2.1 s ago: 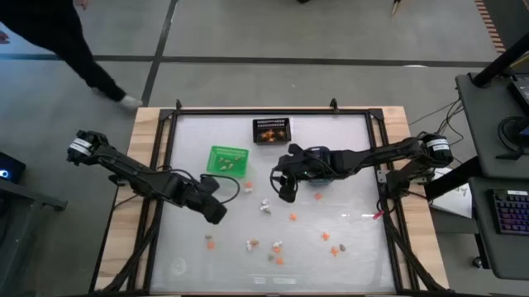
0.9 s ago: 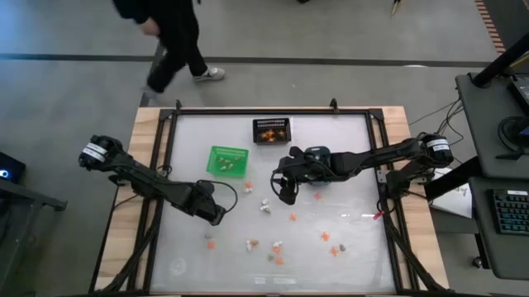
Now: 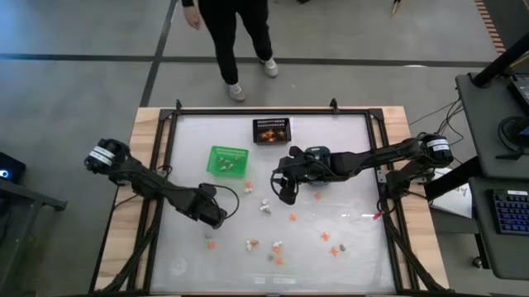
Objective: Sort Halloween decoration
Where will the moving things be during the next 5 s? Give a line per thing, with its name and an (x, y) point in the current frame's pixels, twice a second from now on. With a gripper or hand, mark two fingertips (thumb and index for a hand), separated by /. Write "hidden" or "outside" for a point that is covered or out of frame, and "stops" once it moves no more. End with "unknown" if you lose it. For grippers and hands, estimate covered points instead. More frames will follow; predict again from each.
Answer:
human hand: (199, 21)/(198, 30) outside outside outside outside outside outside (374, 6)/(379, 9) (390, 6)/(395, 11) (444, 12)/(449, 17) (454, 15)/(461, 20)
robot's left gripper: (204, 206)/(210, 210) (204, 205)/(209, 208) (207, 206)/(210, 208) (217, 205)/(220, 209) (244, 192)/(245, 197) (259, 165)/(260, 170) (262, 120)/(263, 124) (262, 121)/(264, 124) (261, 120)/(264, 125) (264, 121)/(267, 128) (260, 148)/(262, 156)
robot's right gripper: (271, 179)/(273, 173) (271, 179)/(273, 173) (271, 179)/(273, 173) (271, 180)/(273, 173) (280, 179)/(281, 172) (286, 183)/(286, 176) (286, 183)/(287, 176) (286, 183)/(287, 177) (286, 183)/(287, 177) (286, 183)/(287, 177) (281, 183)/(283, 177)

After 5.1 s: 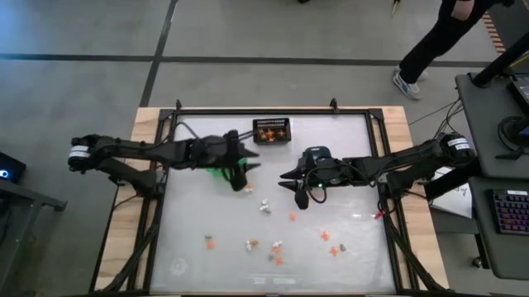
human hand: (454, 15)/(460, 21) (435, 9)/(440, 16) (450, 17)/(456, 22) (476, 26)/(483, 31) outside outside outside outside outside outside outside
robot's left gripper: (259, 155)/(260, 163) (251, 178)/(251, 186) (241, 181)/(241, 189) (232, 181)/(233, 188) (228, 183)/(228, 190) (227, 182)/(227, 189) (227, 182)/(227, 189) (227, 182)/(227, 189) (227, 182)/(227, 189) (228, 178)/(228, 185) (227, 171)/(227, 179)
robot's right gripper: (279, 183)/(280, 178) (268, 188)/(269, 183) (264, 195)/(266, 190) (266, 201)/(269, 196) (269, 211)/(272, 204) (268, 213)/(272, 207) (267, 214)/(270, 208) (268, 213)/(269, 210) (272, 212)/(272, 211) (260, 197)/(260, 195) (234, 159)/(234, 157)

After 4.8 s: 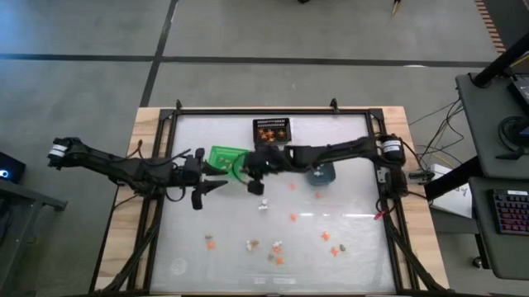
robot's left gripper: (228, 174)/(228, 181) (227, 170)/(227, 178) (227, 168)/(227, 176) (233, 174)/(234, 182) (241, 181)/(242, 189) (245, 184)/(246, 191) (246, 186)/(247, 193) (246, 187)/(248, 196) stops
robot's right gripper: (241, 170)/(241, 168) (233, 155)/(233, 154) (233, 159)/(235, 152) (252, 174)/(253, 167) (268, 195)/(267, 187) (273, 198)/(272, 190) (273, 202)/(273, 194) stops

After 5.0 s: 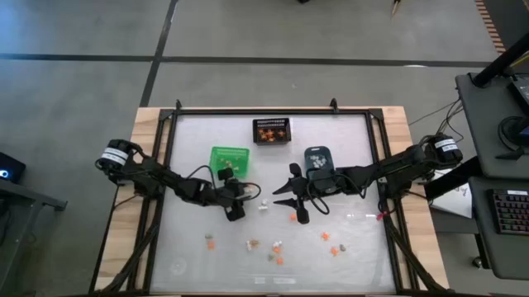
small white decoration: (247, 191) (247, 191) (247, 191) (248, 190) (248, 190) (255, 186) (259, 189) (259, 189) (259, 189) (264, 183) (270, 176)
robot's right gripper: (274, 202)/(273, 195) (274, 202)/(273, 195) (274, 202)/(273, 195) (274, 202)/(273, 195) (274, 202)/(273, 195) (270, 198)/(270, 190) (261, 192)/(262, 184) (260, 191)/(261, 183) stops

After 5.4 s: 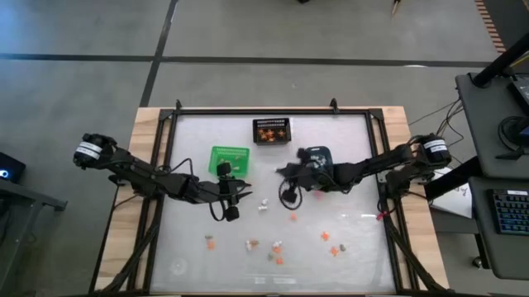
robot's left gripper: (251, 186)/(252, 192) (251, 186)/(252, 192) (251, 186)/(252, 191) (251, 186)/(252, 191) (250, 186)/(251, 192) (243, 177)/(244, 183) (234, 172)/(235, 177) (234, 172)/(235, 177) (234, 172)/(235, 177) (234, 172)/(235, 177) (239, 174)/(240, 179)
robot's right gripper: (277, 170)/(277, 170) (319, 154)/(319, 154) (319, 155)/(320, 155) (318, 155)/(322, 153) (305, 157)/(308, 153) (290, 172)/(291, 168) (289, 184)/(288, 180) (291, 188)/(289, 184) (290, 188)/(289, 186) (292, 190)/(288, 182) (292, 189)/(289, 180)

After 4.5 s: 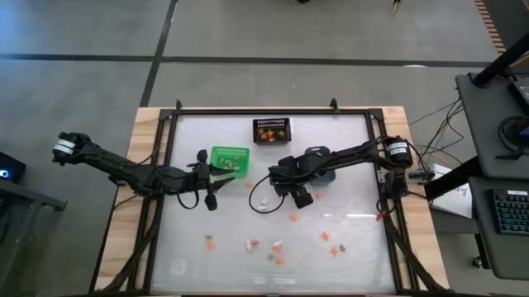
robot's left gripper: (234, 172)/(235, 177) (239, 174)/(240, 179) (245, 175)/(246, 180) (245, 175)/(246, 180) (245, 175)/(246, 180) (245, 175)/(246, 180) (245, 175)/(246, 180) (246, 176)/(247, 182) (260, 182)/(260, 186) (255, 174)/(256, 178) (255, 174)/(255, 178)
robot's right gripper: (292, 190)/(288, 182) (292, 189)/(289, 180) (293, 190)/(290, 182) (292, 189)/(290, 185) (288, 186)/(287, 185) (282, 182)/(281, 180) (281, 178)/(281, 178) (284, 178)/(284, 177) (284, 181)/(284, 181) (280, 171)/(280, 171) (275, 177)/(275, 177)

